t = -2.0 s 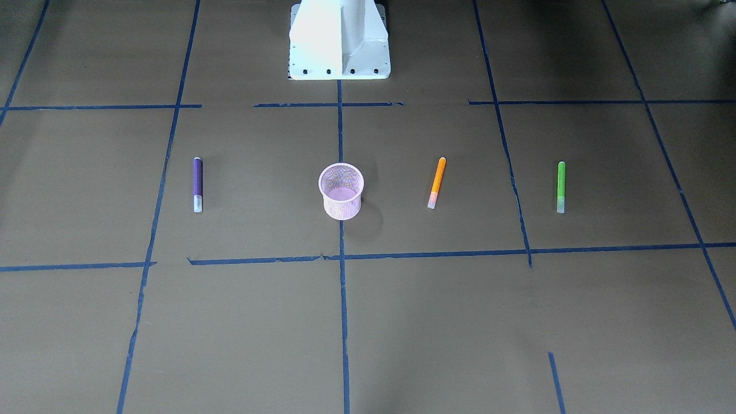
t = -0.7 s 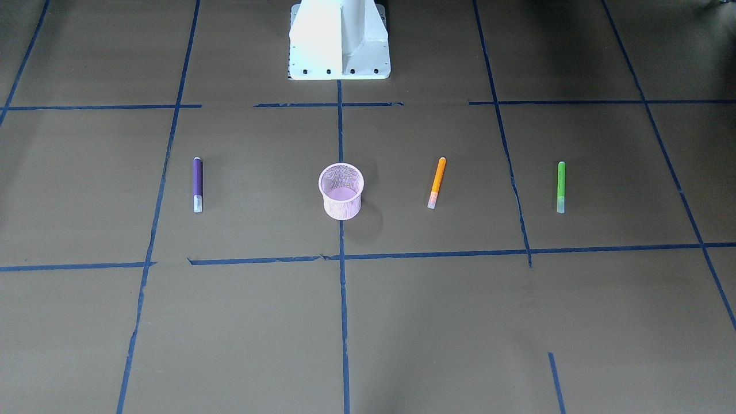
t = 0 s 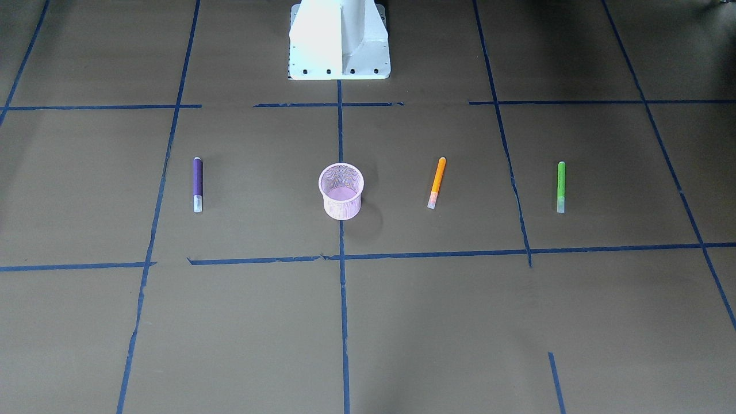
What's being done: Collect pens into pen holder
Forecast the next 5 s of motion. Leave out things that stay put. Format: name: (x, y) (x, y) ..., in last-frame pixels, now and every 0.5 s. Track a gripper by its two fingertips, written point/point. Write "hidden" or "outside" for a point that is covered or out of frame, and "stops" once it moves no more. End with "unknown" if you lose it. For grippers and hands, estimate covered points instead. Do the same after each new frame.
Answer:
robot's left gripper: outside outside (735, 185)/(692, 170) (690, 197)/(647, 183) (633, 197)/(592, 188) (589, 196)/(550, 190) (581, 198)/(543, 192) (579, 204)/(541, 199) (576, 206)/(542, 201) (567, 206)/(546, 203) (564, 205)/(548, 203)

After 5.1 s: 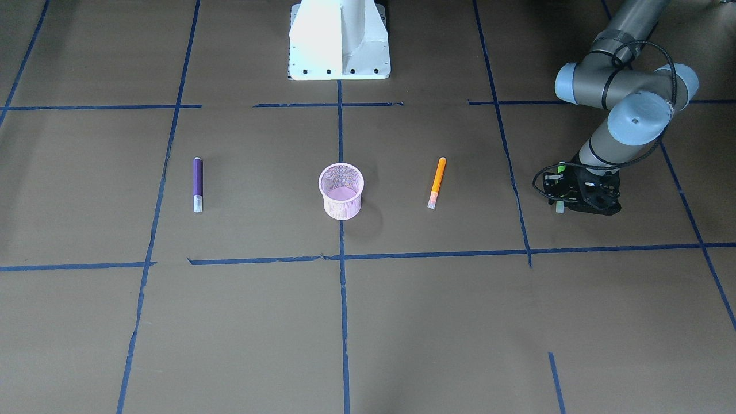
green pen: (560, 187) (556, 184) (543, 181) (510, 180) (477, 178) (431, 166) (383, 154) (363, 169) (346, 182) (344, 186) (342, 190)
robot's left gripper: (563, 205)/(548, 202) (559, 204)/(551, 203) (554, 198)/(547, 197) (548, 202)/(540, 200) (506, 203)/(497, 199) (435, 178)/(427, 172) (381, 164)/(373, 157) (361, 188)/(353, 181) (350, 189)/(342, 183) (347, 193)/(339, 187) (344, 192)/(335, 185)

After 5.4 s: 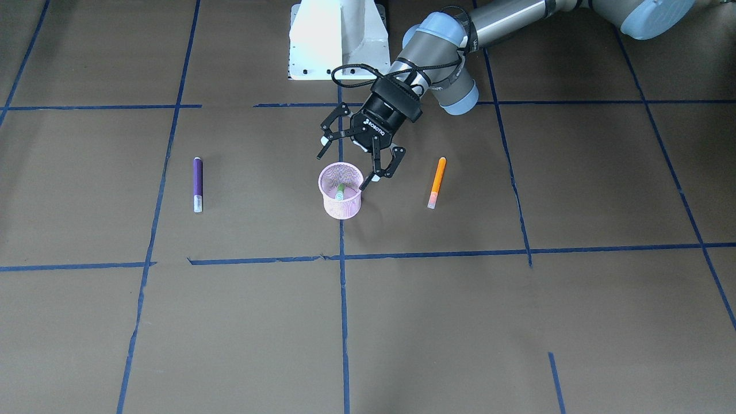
robot's left gripper: (354, 193)/(321, 169) (361, 176)/(317, 145) (422, 190)/(374, 162) (445, 200)/(399, 174) (447, 204)/(402, 178) (448, 206)/(402, 181) (448, 208)/(403, 183) (448, 208)/(404, 184) (448, 209)/(403, 184) (448, 208)/(403, 184) (451, 215)/(407, 192)

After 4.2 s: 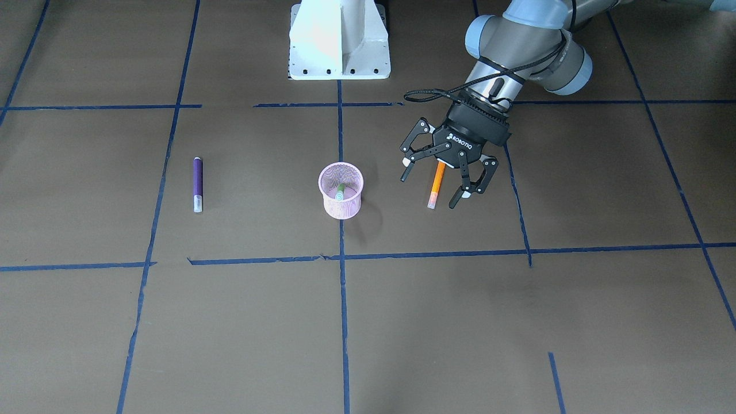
yellow pen: hidden hidden hidden hidden hidden (177, 214) (266, 193) (306, 181) (333, 174) (338, 180) (343, 187)
robot's left gripper: (448, 208)/(403, 184) (448, 209)/(403, 185) (455, 220)/(412, 199) (462, 214)/(422, 199) (468, 212)/(428, 200) (464, 214)/(426, 202) (456, 207)/(419, 195) stops
robot's right gripper: outside outside outside outside (64, 232)/(54, 238) (195, 219)/(186, 225) (275, 197)/(266, 202) (331, 174)/(322, 179) (338, 174)/(329, 178) (342, 180)/(334, 184) (354, 177)/(336, 186)

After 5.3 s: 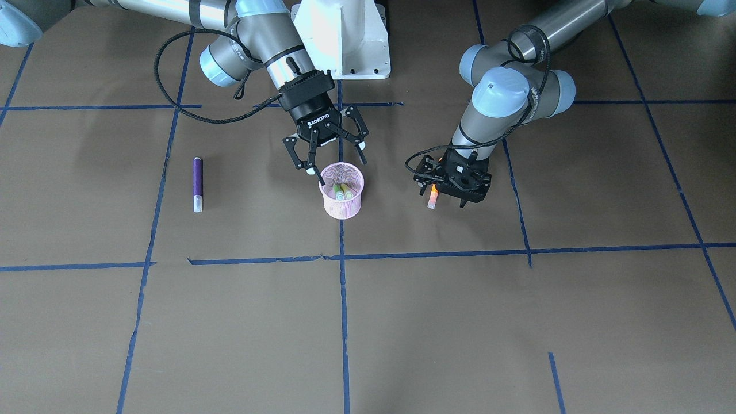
orange pen: (437, 183) (437, 183) (437, 183) (436, 183) (436, 183) (434, 178) (432, 169) (424, 161) (394, 155) (368, 152) (362, 159)
robot's left gripper: (458, 206)/(421, 194) (456, 205)/(419, 193) (453, 204)/(416, 192) (448, 200)/(413, 189) (441, 199)/(419, 192) (435, 198)/(426, 195) (432, 194)/(425, 192) (427, 177)/(420, 174) (402, 163)/(394, 158) (371, 163)/(364, 156) (366, 167)/(359, 160)
robot's right gripper: (363, 166)/(327, 184) (348, 155)/(304, 178) (298, 173)/(251, 193) (270, 176)/(222, 195) (268, 176)/(220, 195) (269, 175)/(221, 195) (264, 175)/(216, 193) (227, 179)/(180, 190) (194, 184)/(149, 190) stops

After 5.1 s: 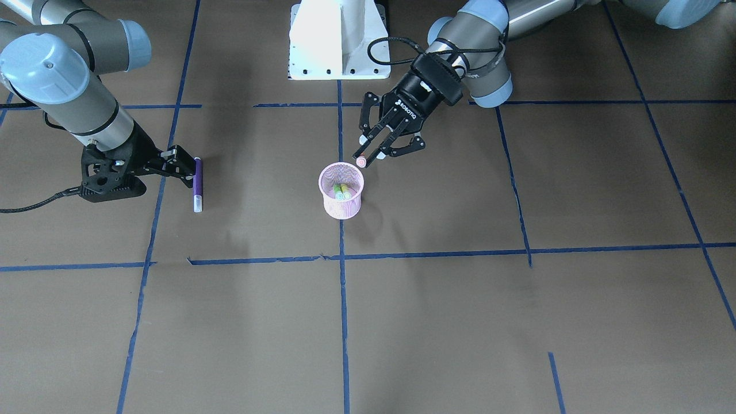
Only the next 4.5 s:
orange pen: (361, 160) (353, 172) (344, 184) (339, 184) stops
robot's left gripper: (363, 168)/(356, 161) (344, 177)/(337, 171) (342, 188)/(334, 183) (343, 191)/(328, 180) (347, 176)/(310, 144) (350, 140)/(307, 104) (387, 123)/(343, 90) (400, 129)/(355, 98) (404, 131)/(359, 101) (405, 132)/(361, 102)
robot's right gripper: (190, 184)/(145, 191) (190, 185)/(144, 191) (190, 185)/(145, 191) (190, 185)/(145, 191) (193, 188)/(148, 193) (206, 198)/(163, 202) (220, 198)/(179, 202) (215, 197)/(175, 200) (212, 198)/(181, 201) (205, 199)/(190, 201)

